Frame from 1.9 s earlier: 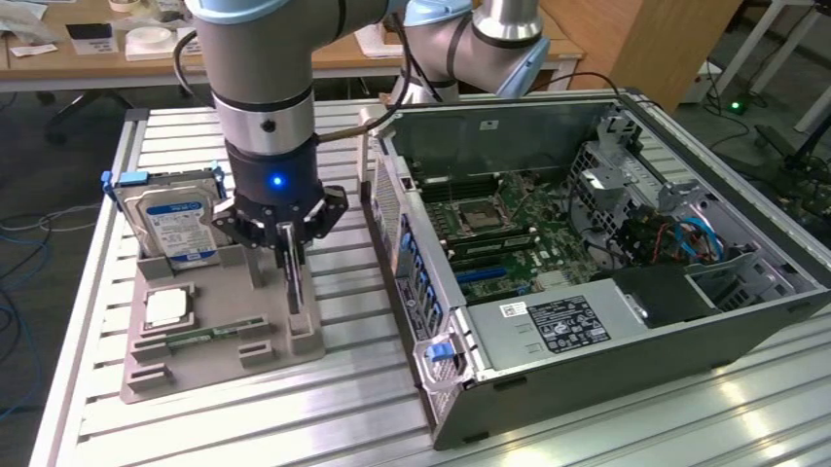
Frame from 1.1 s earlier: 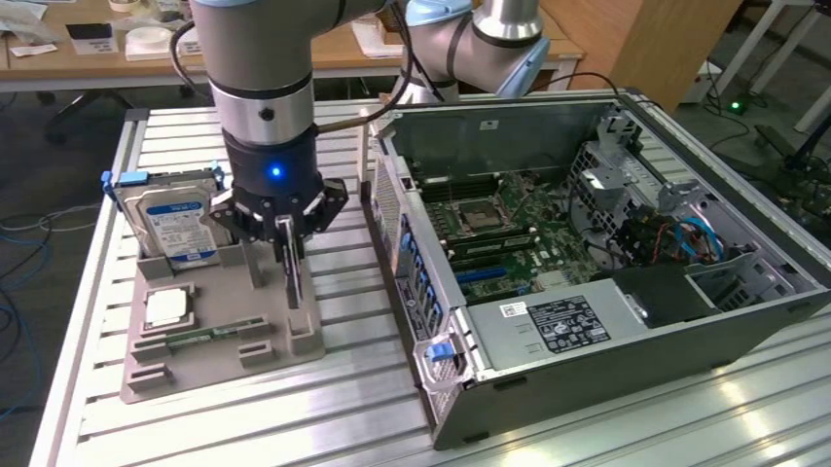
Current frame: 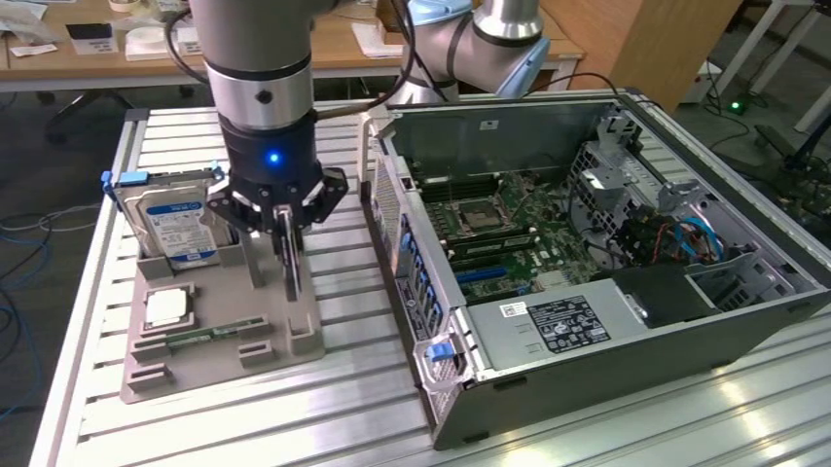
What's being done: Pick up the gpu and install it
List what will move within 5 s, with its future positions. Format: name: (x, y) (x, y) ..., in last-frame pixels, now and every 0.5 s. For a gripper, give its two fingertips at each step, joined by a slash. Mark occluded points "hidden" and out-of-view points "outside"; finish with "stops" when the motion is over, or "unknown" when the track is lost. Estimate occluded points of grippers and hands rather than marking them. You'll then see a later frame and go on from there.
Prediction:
black graphics card: (287, 248) (286, 244) (285, 239) (285, 234) (284, 228) (284, 222) (283, 217) (282, 212) (282, 208) (280, 198) (278, 188)
gripper: (296, 249)/(280, 251) (296, 244)/(279, 247) (295, 241)/(278, 243) (294, 236)/(277, 238) (294, 231)/(276, 234) (293, 225)/(275, 227) (293, 221)/(274, 223) (293, 222)/(274, 224) (292, 216)/(273, 218) (291, 208)/(272, 210) (289, 199)/(270, 202)

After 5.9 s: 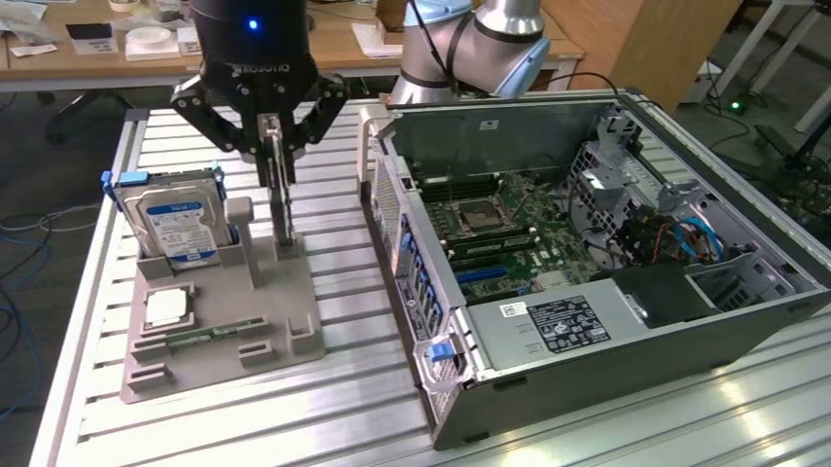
black graphics card: (275, 170) (274, 159) (273, 148) (271, 137) (270, 127) (269, 117) (268, 110) (268, 108) (273, 108) (282, 106) (291, 106)
gripper: (287, 182)/(267, 184) (286, 173)/(265, 175) (285, 164)/(264, 166) (283, 155)/(262, 157) (282, 146)/(261, 148) (281, 137)/(259, 139) (280, 129)/(258, 130) (280, 129)/(258, 130) (284, 128)/(261, 130) (291, 128)/(269, 129) (300, 127)/(278, 129)

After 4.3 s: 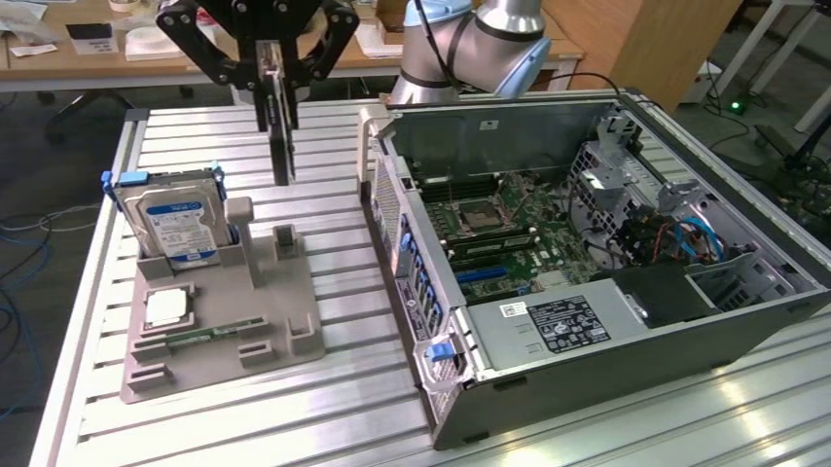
black graphics card: (278, 106) (287, 106) (297, 106) (308, 105) (317, 105) (325, 104) (334, 104) (343, 104) (351, 104) (360, 103) (369, 102)
gripper: (288, 128)/(266, 130) (297, 127)/(275, 129) (306, 127)/(285, 128) (316, 126)/(294, 127) (324, 125)/(303, 127) (332, 125)/(312, 126) (341, 124)/(320, 125) (348, 123)/(328, 125) (355, 123)/(335, 124) (363, 122)/(343, 124) (370, 122)/(350, 123)

